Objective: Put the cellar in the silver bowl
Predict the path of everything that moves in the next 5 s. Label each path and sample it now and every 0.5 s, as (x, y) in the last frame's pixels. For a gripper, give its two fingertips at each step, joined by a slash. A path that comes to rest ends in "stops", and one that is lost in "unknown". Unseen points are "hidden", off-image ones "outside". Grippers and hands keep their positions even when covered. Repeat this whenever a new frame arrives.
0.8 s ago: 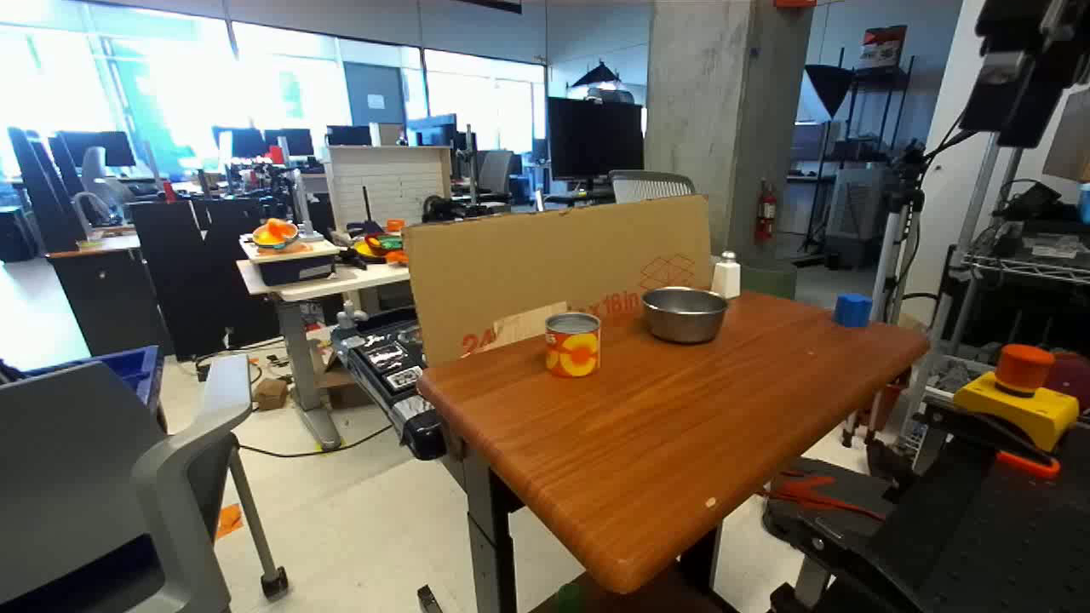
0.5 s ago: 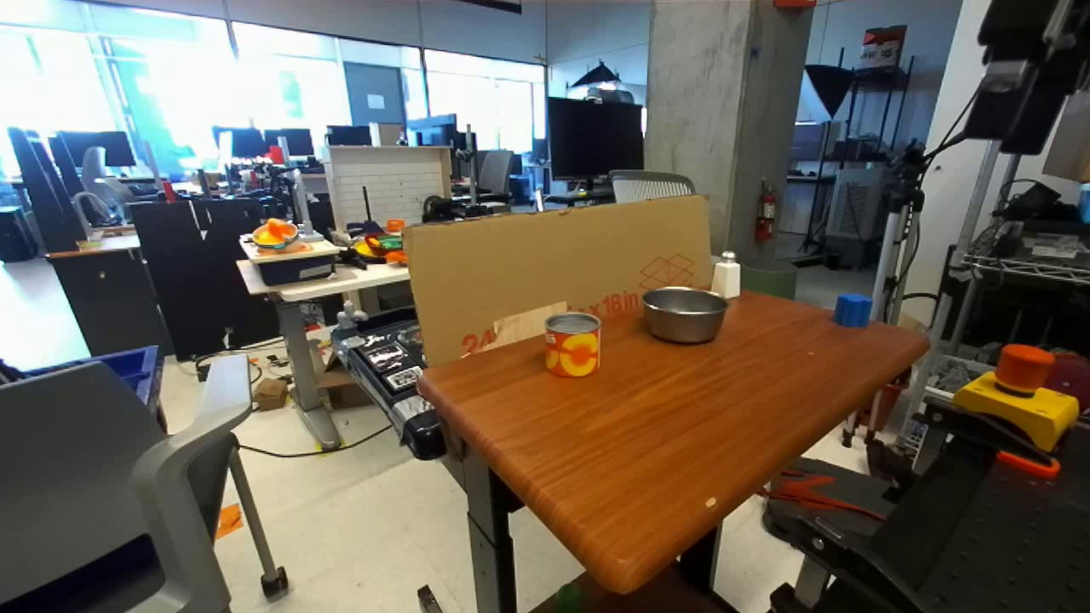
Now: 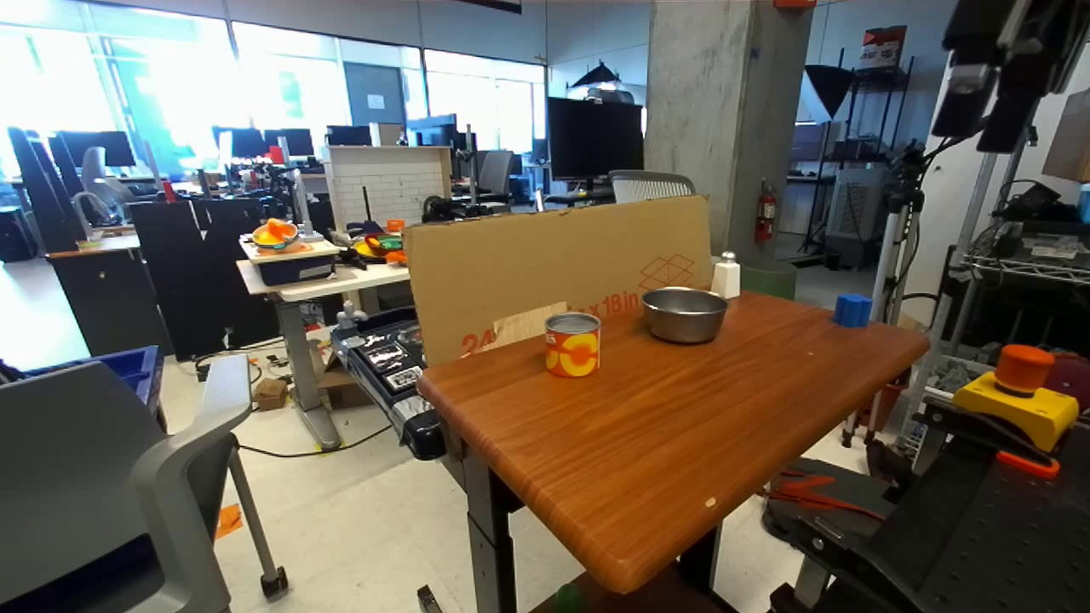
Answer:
white salt cellar: (726, 276) (726, 276) (726, 276) (726, 276) (726, 276) (725, 276) (718, 271) (704, 257) (688, 240) (679, 238) (684, 268)
gripper: (996, 150)/(957, 137) (891, 157)/(831, 149) (814, 190)/(756, 189) (790, 216)/(735, 219) (763, 233)/(712, 237) (747, 259)/(702, 264) (734, 261)/(717, 264) (709, 240)/(693, 243) (677, 199)/(662, 201) (704, 222)/(690, 223) (710, 251)/(696, 253)

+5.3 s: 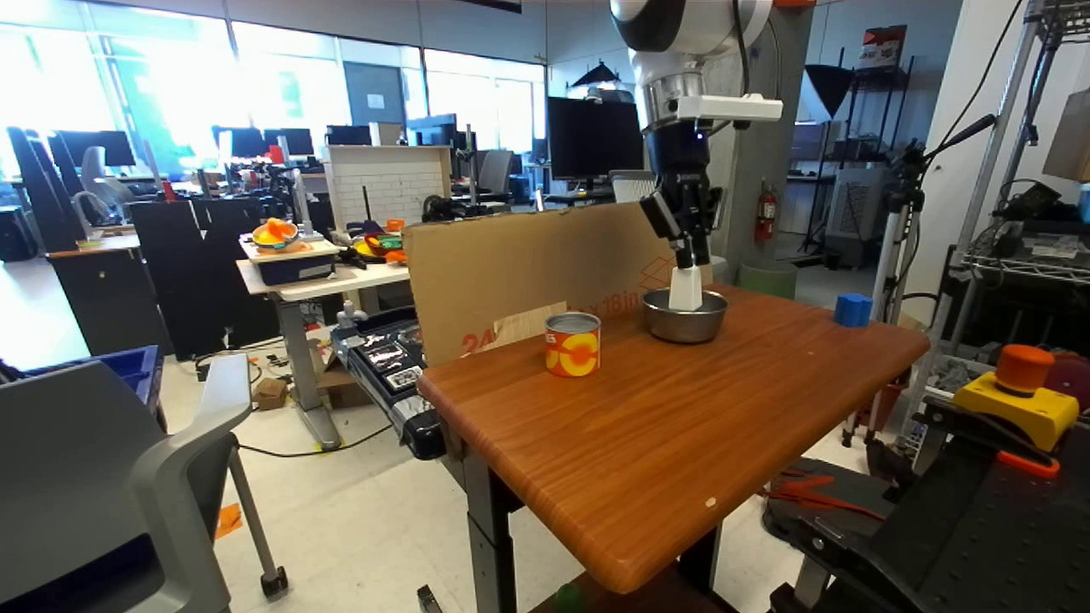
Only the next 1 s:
gripper: (701, 265)/(687, 268) (704, 280)/(681, 287) (718, 248)/(672, 259)

